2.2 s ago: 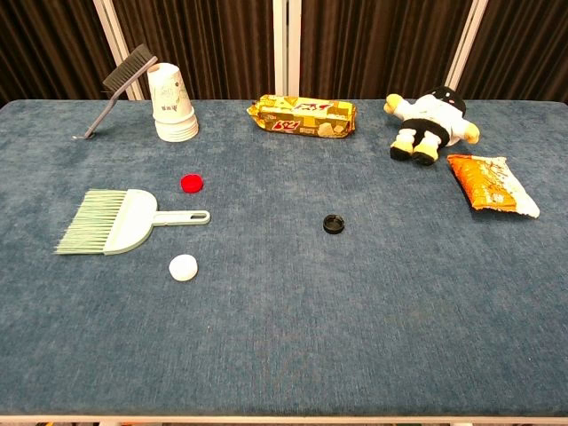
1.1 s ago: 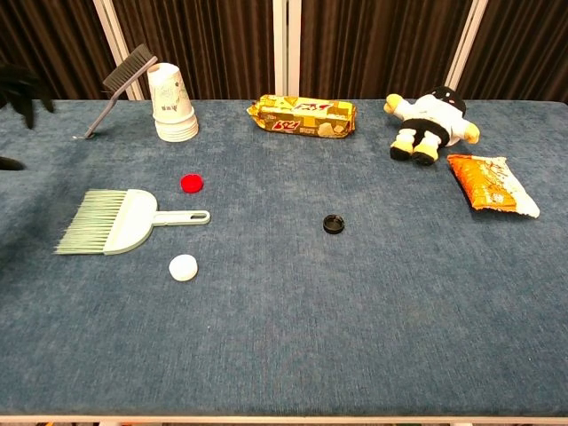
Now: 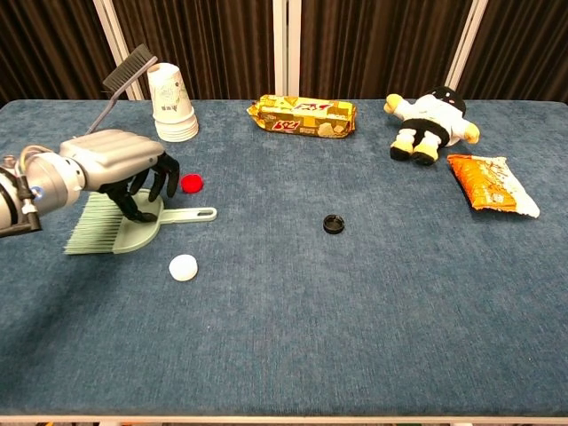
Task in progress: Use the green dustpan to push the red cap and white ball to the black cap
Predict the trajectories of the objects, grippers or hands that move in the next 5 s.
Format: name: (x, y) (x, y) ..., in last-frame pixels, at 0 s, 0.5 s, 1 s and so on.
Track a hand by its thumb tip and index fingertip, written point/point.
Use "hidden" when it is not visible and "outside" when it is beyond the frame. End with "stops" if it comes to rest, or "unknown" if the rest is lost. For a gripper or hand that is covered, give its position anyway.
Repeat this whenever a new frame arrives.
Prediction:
green dustpan brush: (130, 220) (138, 221) (141, 221) (141, 221) (141, 221) (141, 221) (140, 220) (124, 185) (140, 164) (164, 159) (195, 161)
red bottle cap: (192, 183) (192, 183) (192, 183) (192, 183) (192, 183) (192, 183) (192, 183) (192, 183) (192, 183) (192, 183) (203, 186)
five-fingered robot hand: (155, 217)/(171, 194) (175, 217)/(188, 199) (191, 215)/(202, 202) (195, 221)/(209, 201) (196, 233)/(212, 205) (197, 226)/(209, 204) (191, 212)/(201, 188) (168, 164)/(174, 138) (172, 128)/(170, 103) (193, 118)/(186, 95) (226, 135)/(223, 111)

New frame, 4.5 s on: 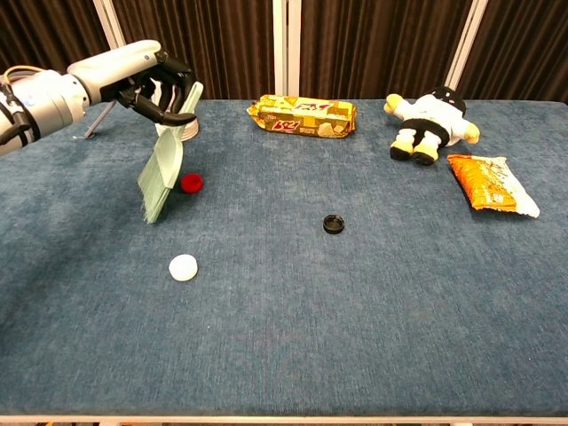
green dustpan brush: (165, 159) (197, 161) (230, 162) (247, 161) (244, 164) (295, 170) (297, 143) (181, 127) (100, 179) (105, 225) (151, 240)
red bottle cap: (192, 183) (204, 186) (227, 191) (267, 195) (274, 194) (295, 199) (331, 203) stops
five-fingered robot hand: (194, 117)/(187, 95) (228, 136)/(226, 112) (256, 140)/(256, 115) (262, 114)/(259, 88) (272, 126)/(267, 102) (327, 142)/(327, 116) (306, 107)/(307, 82) (181, 82)/(178, 60) (95, 122)/(91, 105) (96, 171)/(94, 158) (157, 190)/(154, 178)

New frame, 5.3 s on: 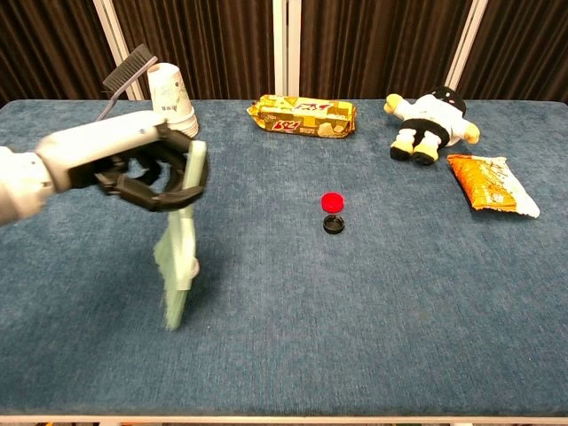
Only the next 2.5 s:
green dustpan brush: (180, 241) (240, 216) (287, 183) (264, 149) (140, 146) (86, 203)
white round cap: (186, 267) hidden hidden (304, 212) stops
five-fingered robot hand: (201, 191)/(199, 176) (275, 164)/(268, 140) (319, 134)/(307, 109) (285, 99)/(276, 72) (157, 101)/(151, 77) (101, 177)/(104, 164)

